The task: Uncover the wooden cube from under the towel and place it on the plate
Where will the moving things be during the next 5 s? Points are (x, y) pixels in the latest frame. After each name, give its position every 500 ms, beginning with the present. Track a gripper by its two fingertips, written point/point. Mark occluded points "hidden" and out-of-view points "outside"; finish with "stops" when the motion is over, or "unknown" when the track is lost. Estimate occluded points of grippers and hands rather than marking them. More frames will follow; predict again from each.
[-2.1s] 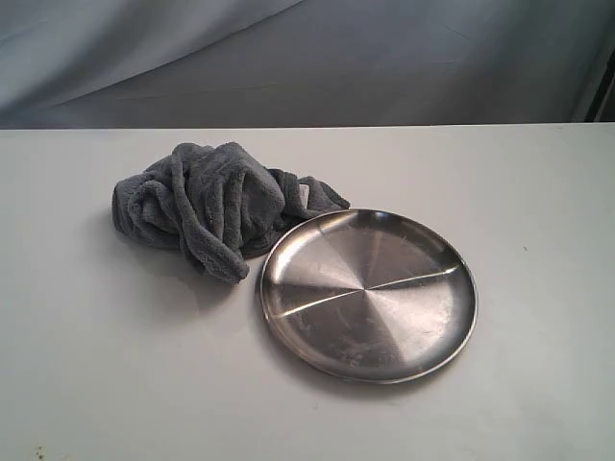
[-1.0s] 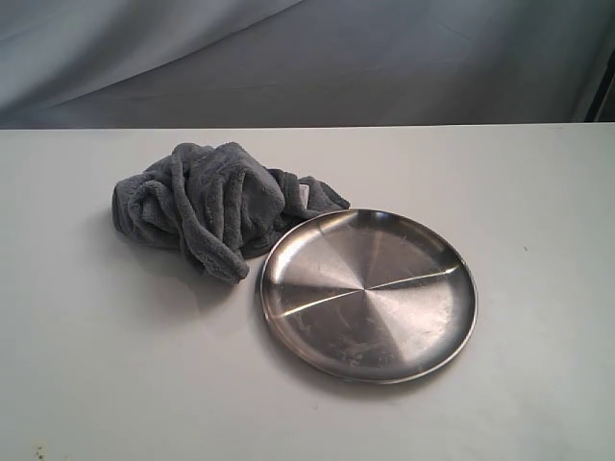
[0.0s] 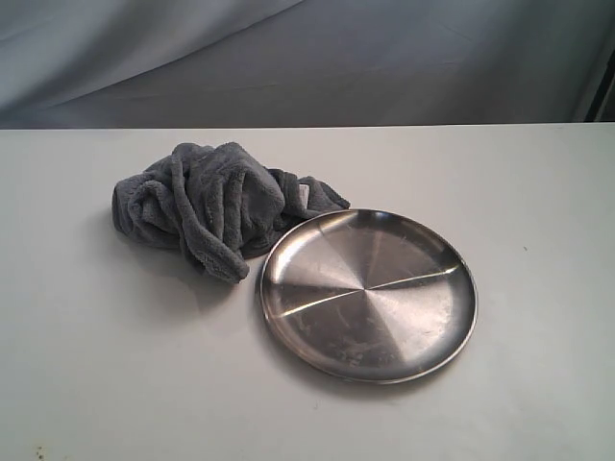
robot's right gripper: outside outside (518, 121)/(518, 121) (542, 55)/(542, 55) (425, 72)/(425, 72) (316, 104)/(316, 104) (194, 154)/(194, 154) (207, 105)/(207, 105) (249, 146)/(249, 146) (174, 175)/(174, 175) (174, 135)/(174, 135)

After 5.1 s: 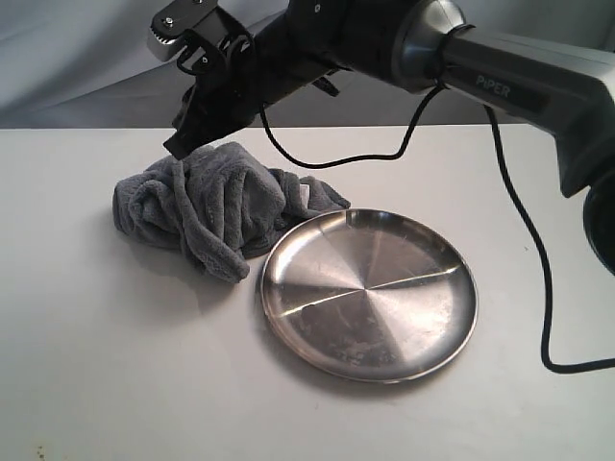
grey towel: (217, 206) (217, 206) (217, 206) (217, 206) (215, 206) (210, 210) (212, 213) (217, 211) (211, 213) (198, 218) (176, 225)
wooden cube: hidden hidden hidden hidden hidden (223, 213) (221, 207) (221, 199) (208, 202) (187, 212) (173, 213)
robot's right gripper: (180, 129)/(180, 129) (230, 134)/(230, 134) (227, 189)/(269, 138) (209, 221)/(258, 175) (203, 213)/(254, 170) (217, 201)/(245, 176) (234, 182)/(240, 176) (232, 162)/(237, 156) (208, 148)/(213, 141) (180, 177)/(183, 171) (171, 172)/(174, 165)

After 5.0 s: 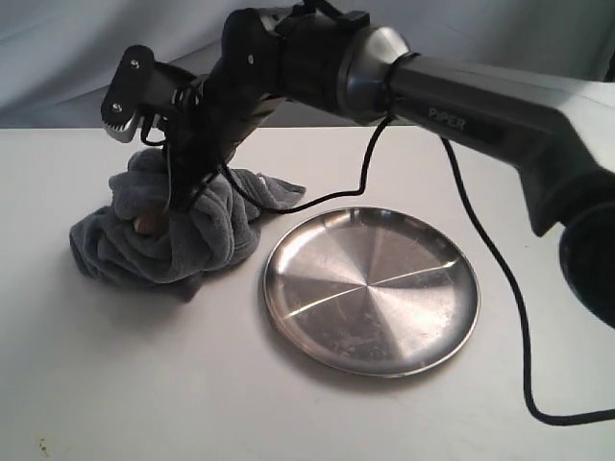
grey towel: (176, 225) (199, 205) (238, 192) (220, 227) (220, 230) (220, 231) (225, 202) (220, 206) (209, 182) (214, 164) (220, 185)
wooden cube: (173, 213) (207, 172) (246, 157) (210, 221) hidden hidden (211, 199) (209, 212) (237, 224) (237, 224) hidden
robot's right gripper: (171, 172)/(174, 165) (207, 114)/(208, 106) (249, 91)/(251, 83) (203, 186)/(206, 180) (196, 232)/(224, 178) (222, 219)/(223, 218) (191, 73)/(191, 72) (189, 42)/(190, 41) outside outside outside

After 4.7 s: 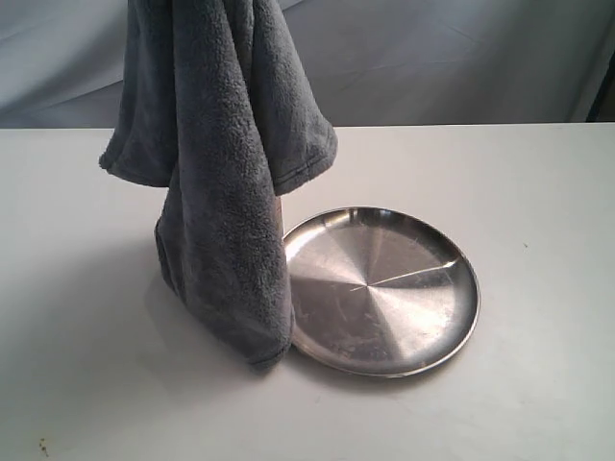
grey towel: (219, 159) (221, 203) (200, 263) (187, 318) (184, 328) (183, 331) (183, 331) (183, 331) (166, 338) (157, 356) (159, 354)
robot's right gripper: outside outside (111, 118)/(111, 116) (71, 234)/(78, 204) (141, 307)/(144, 230) (188, 219)/(210, 176) (206, 200)/(233, 172) (220, 204)/(222, 202) (106, 290)/(107, 288) (54, 362)/(57, 349) (59, 357)/(70, 277)

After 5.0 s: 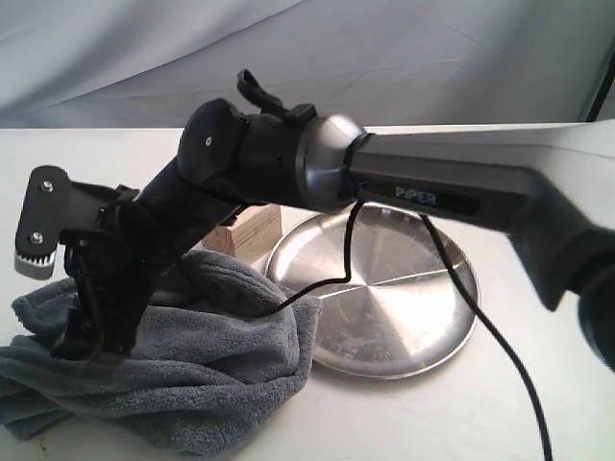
grey towel: (159, 354) (159, 354) (159, 354) (150, 357) (139, 359) (133, 358) stops
robot's right gripper: (59, 357)/(70, 277) (227, 308)/(232, 273) (277, 289)/(283, 271) (247, 360)/(251, 348) (160, 364)/(164, 350) (173, 284)/(181, 260) (173, 198)/(224, 139) (191, 191)/(247, 141) (201, 229)/(254, 181) (209, 230)/(251, 190) (210, 224)/(253, 184)

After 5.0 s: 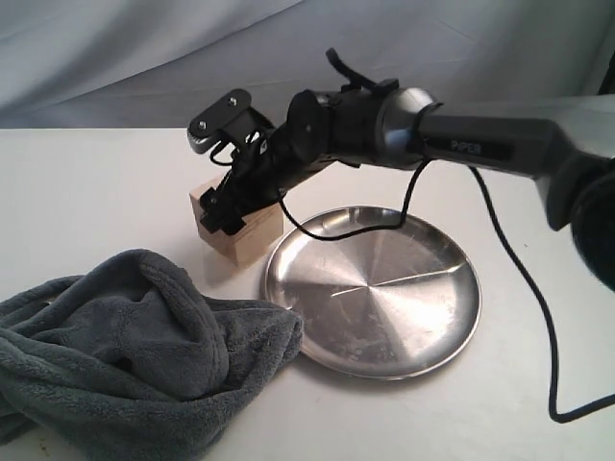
wooden cube: (237, 217) (270, 191) (323, 205) (362, 256) (364, 263) stops
robot's right gripper: (209, 220)/(252, 180) (224, 178)/(267, 129) (308, 203)/(349, 156) (333, 254)/(377, 211) (333, 259)/(381, 221) (323, 230)/(385, 187) (375, 110)/(450, 73) (505, 85)/(536, 74) (611, 123)/(611, 123) outside outside

